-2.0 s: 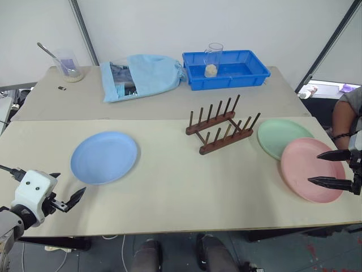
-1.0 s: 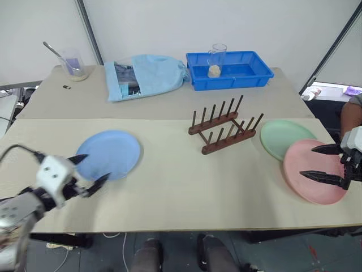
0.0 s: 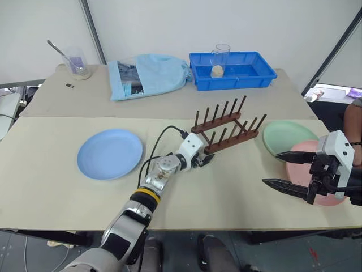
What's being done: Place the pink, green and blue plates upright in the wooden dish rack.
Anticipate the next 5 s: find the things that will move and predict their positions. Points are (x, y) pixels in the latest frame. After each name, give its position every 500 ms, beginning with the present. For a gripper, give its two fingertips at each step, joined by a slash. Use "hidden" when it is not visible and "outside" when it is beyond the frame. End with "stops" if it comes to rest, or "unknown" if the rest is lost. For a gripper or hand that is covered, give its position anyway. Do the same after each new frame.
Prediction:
wooden dish rack: (227, 127) (232, 134) (236, 144) (239, 151) (237, 150) (234, 146) (231, 138) stops
left gripper: (201, 142)/(215, 154) (205, 147)/(212, 159) (206, 152)/(210, 167) (200, 150)/(204, 173) (207, 177)/(209, 182) (208, 167)/(210, 169) (203, 156)/(205, 159) (205, 155)/(207, 163) (210, 153)/(210, 174) (214, 150)/(212, 185) (211, 149)/(210, 183)
right gripper: (275, 156)/(262, 180) (278, 159)/(265, 183) (283, 163)/(270, 188) (286, 167)/(273, 193) (272, 175)/(268, 182) (260, 170)/(258, 172) (252, 158)/(250, 161) (255, 161)/(254, 164) (266, 172)/(268, 176) (277, 182)/(281, 188) (294, 173)/(293, 177)

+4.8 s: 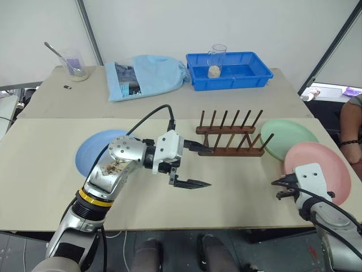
pink plate: (317, 174) (324, 163) (312, 96) (291, 81) (278, 94) (276, 101) (274, 110) (273, 118) stops
green plate: (289, 141) (289, 141) (291, 142) (292, 142) (292, 142) (292, 142) (292, 142) (292, 142) (292, 142) (292, 142) (308, 136)
left gripper: (213, 151)/(212, 185) (208, 147)/(206, 180) (205, 129)/(207, 164) (203, 121)/(206, 157) (201, 120)/(205, 156) (201, 120)/(204, 156) (201, 120)/(204, 155) (201, 119)/(204, 155) (205, 125)/(206, 162) (207, 133)/(208, 170) (202, 131)/(204, 168)
right gripper: (291, 176)/(290, 181) (299, 168)/(298, 172) (308, 98)/(306, 100) (301, 76)/(298, 78) (292, 86)/(289, 88) (291, 87)/(290, 91) (292, 83)/(292, 91) (292, 79)/(295, 92) (294, 104)/(290, 119) (289, 141)/(276, 154) (300, 146)/(294, 152)

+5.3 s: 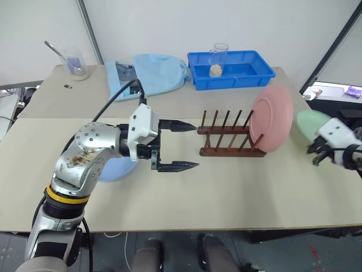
green plate: (323, 130) (292, 97) (244, 88) (244, 96) (244, 105) (243, 117) (240, 117) (242, 117) stops
blue plate: (107, 155) (107, 155) (107, 155) (107, 155) (107, 155) (107, 156) (105, 157) (109, 155) (113, 153) (119, 128) (140, 105)
left gripper: (197, 129)/(199, 164) (186, 128)/(189, 162) (183, 130)/(186, 164) (186, 129)/(189, 162) (185, 124)/(191, 158) (157, 121)/(169, 146) (68, 139)/(95, 135) (77, 149)/(93, 148) (85, 159)/(91, 161) (92, 137)/(94, 141) (111, 113)/(113, 116)
right gripper: (315, 142)/(312, 146) (291, 107)/(288, 110) (251, 93)/(248, 94) (251, 95)/(248, 97) (255, 94)/(248, 97) (270, 85)/(250, 98) (238, 89)/(226, 118) (223, 103)/(216, 133) (208, 117)/(206, 149) (187, 120)/(189, 151) (166, 117)/(169, 142)

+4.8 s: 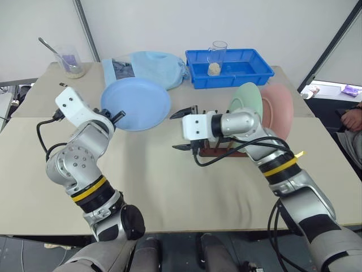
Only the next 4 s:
blue plate: (136, 104) (147, 106) (152, 89) (158, 72) (179, 60) (207, 76) (223, 94) (222, 105) (217, 118)
left gripper: (107, 113)/(109, 116) (117, 112)/(119, 116) (113, 110)/(121, 118) (108, 109)/(124, 120) (119, 112)/(138, 131) (152, 120)/(163, 146) (172, 122)/(179, 152) stops
right gripper: (169, 118)/(172, 147) (161, 116)/(166, 134) (165, 106)/(167, 118) (169, 96)/(168, 102) (183, 86)/(180, 87) (206, 93)/(203, 95) (219, 102)/(217, 104) (218, 107)/(215, 109) (212, 108)/(208, 110)

